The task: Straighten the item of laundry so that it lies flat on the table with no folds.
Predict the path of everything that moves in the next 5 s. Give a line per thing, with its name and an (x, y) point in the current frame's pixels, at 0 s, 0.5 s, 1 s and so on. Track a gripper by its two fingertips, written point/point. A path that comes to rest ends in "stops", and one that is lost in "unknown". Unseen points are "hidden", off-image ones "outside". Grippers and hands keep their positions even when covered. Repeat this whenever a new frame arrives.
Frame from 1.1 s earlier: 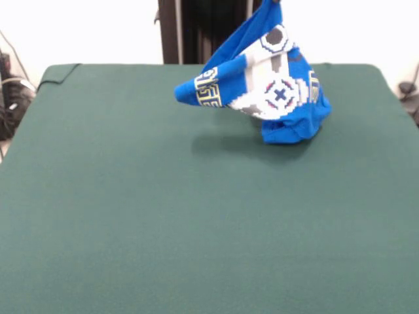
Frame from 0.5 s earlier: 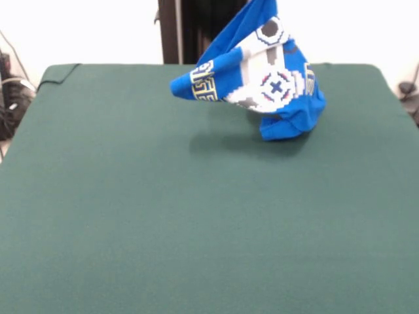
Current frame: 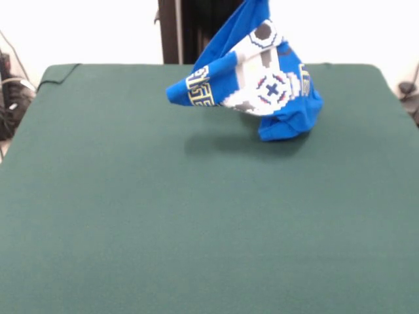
blue printed T-shirt: (257, 80) (255, 85) (255, 86) (255, 84) (257, 88) (257, 92) (256, 95) stops
gripper: outside (249, 5)/(249, 5) (249, 6)/(249, 6) (253, 2)/(253, 2) (256, 8)/(256, 8) (258, 14)/(258, 14) (252, 17)/(252, 17) stops

